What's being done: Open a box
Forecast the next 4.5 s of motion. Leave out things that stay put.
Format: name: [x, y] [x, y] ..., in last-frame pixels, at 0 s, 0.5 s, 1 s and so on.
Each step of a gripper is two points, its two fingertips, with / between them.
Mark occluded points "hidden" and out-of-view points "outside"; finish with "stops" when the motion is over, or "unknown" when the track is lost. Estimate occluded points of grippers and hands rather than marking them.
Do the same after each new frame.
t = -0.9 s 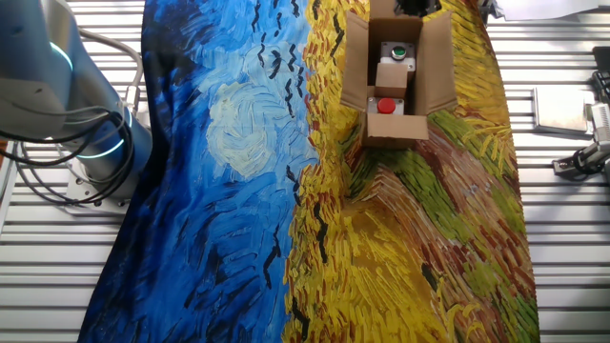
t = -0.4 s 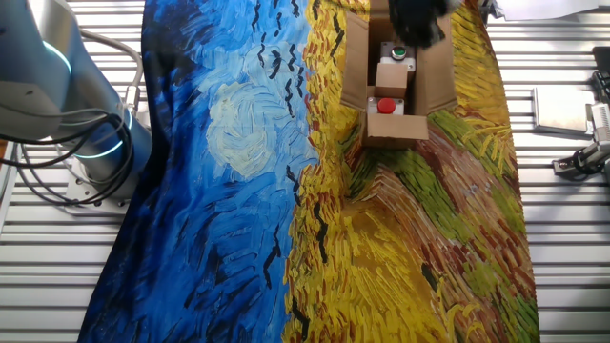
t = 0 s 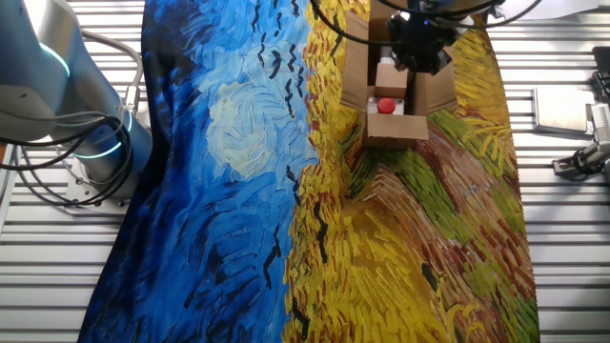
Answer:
gripper: [399, 69]/[399, 69] [399, 72]/[399, 72] [402, 82]/[402, 82] [420, 124]/[420, 124] [419, 134]/[419, 134] [430, 154]/[430, 154] [447, 199]/[447, 199] [445, 199]/[445, 199] [452, 207]/[452, 207] [450, 207]/[450, 207]

